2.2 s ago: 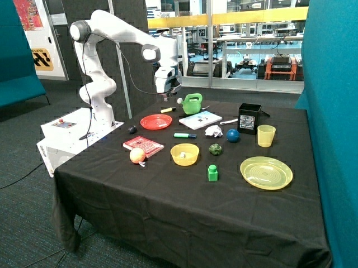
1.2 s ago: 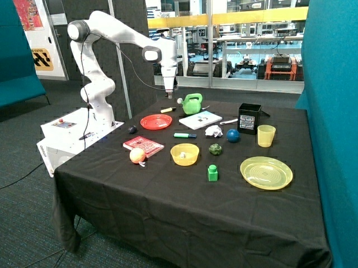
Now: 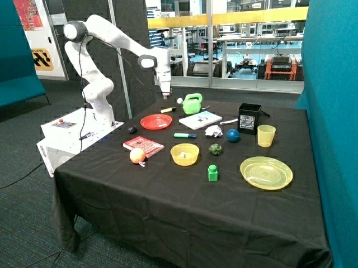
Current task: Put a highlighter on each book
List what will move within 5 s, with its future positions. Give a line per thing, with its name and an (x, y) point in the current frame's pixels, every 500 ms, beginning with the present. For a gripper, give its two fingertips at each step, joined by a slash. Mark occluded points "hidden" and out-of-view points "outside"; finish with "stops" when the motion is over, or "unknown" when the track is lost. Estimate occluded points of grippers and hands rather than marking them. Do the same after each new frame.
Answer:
gripper: (166, 99)/(165, 98) (166, 104)/(165, 102) (167, 106)/(165, 102) (167, 105)/(165, 102) (168, 106)/(165, 103) (169, 107)/(166, 104) (170, 108)/(167, 105) (171, 109)/(167, 106) (170, 111)/(167, 108) stops

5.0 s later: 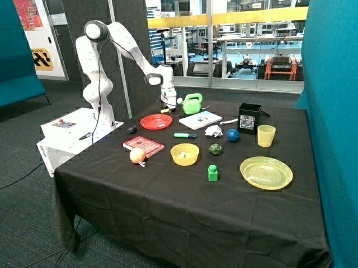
yellow highlighter with black cap: (168, 110) (168, 110) (168, 110) (168, 108) (168, 101) (170, 93) (175, 87) (180, 88) (185, 96) (190, 103) (192, 109)
gripper: (171, 112)/(168, 110) (171, 112)/(168, 110) (170, 112)/(169, 110) (170, 111)/(168, 110) (170, 103)/(169, 101) (172, 93)/(170, 92) (177, 87)/(176, 86) (182, 89)/(181, 88) (186, 98)/(185, 96) (191, 105)/(191, 104) (194, 110)/(194, 109)

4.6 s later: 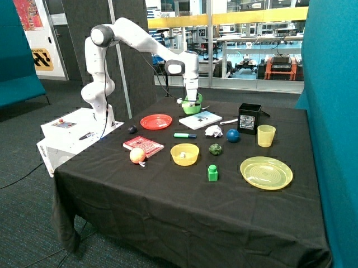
yellow highlighter with black cap: (191, 105) (193, 110) (195, 114) (196, 117) stops
gripper: (192, 106)/(191, 105) (195, 112)/(194, 110) (196, 117)/(196, 115) (197, 118)/(197, 117) (197, 120)/(196, 118) (195, 120)/(195, 118) (194, 117)/(194, 115) (190, 113)/(189, 111) (185, 110)/(185, 106) (182, 111)/(182, 106) (176, 115)/(178, 109)

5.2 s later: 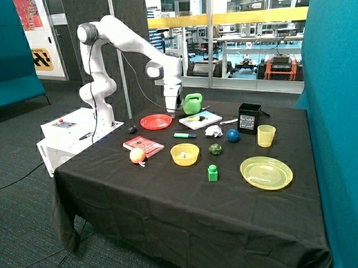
green highlighter with dark cap: (185, 136) (185, 136) (185, 136) (185, 136) (185, 136) (185, 136) (185, 136) (185, 136) (184, 132) (180, 127) (169, 123)
gripper: (174, 117)/(176, 111) (171, 120)/(173, 116) (171, 126)/(174, 122) (175, 131)/(178, 126) (180, 134)/(182, 129) (182, 137)/(184, 132) (183, 138)/(184, 134) (182, 138)/(183, 135) (181, 135)/(182, 133) (178, 129)/(179, 127) (167, 125)/(168, 123)

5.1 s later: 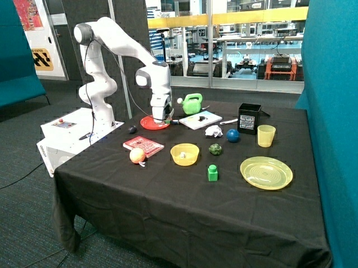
green highlighter with dark cap: (167, 122) (154, 123) (144, 127) (141, 134) (139, 139) (139, 141) (143, 141) (145, 140) stops
gripper: (164, 124)/(165, 122) (151, 125)/(153, 123) (141, 130)/(144, 128) (137, 136)/(140, 134) (135, 141)/(137, 139) (136, 143)/(138, 141) (140, 143)/(142, 140) (141, 142)/(144, 140) (141, 142)/(145, 139) (141, 142)/(146, 136) (142, 135)/(147, 130)

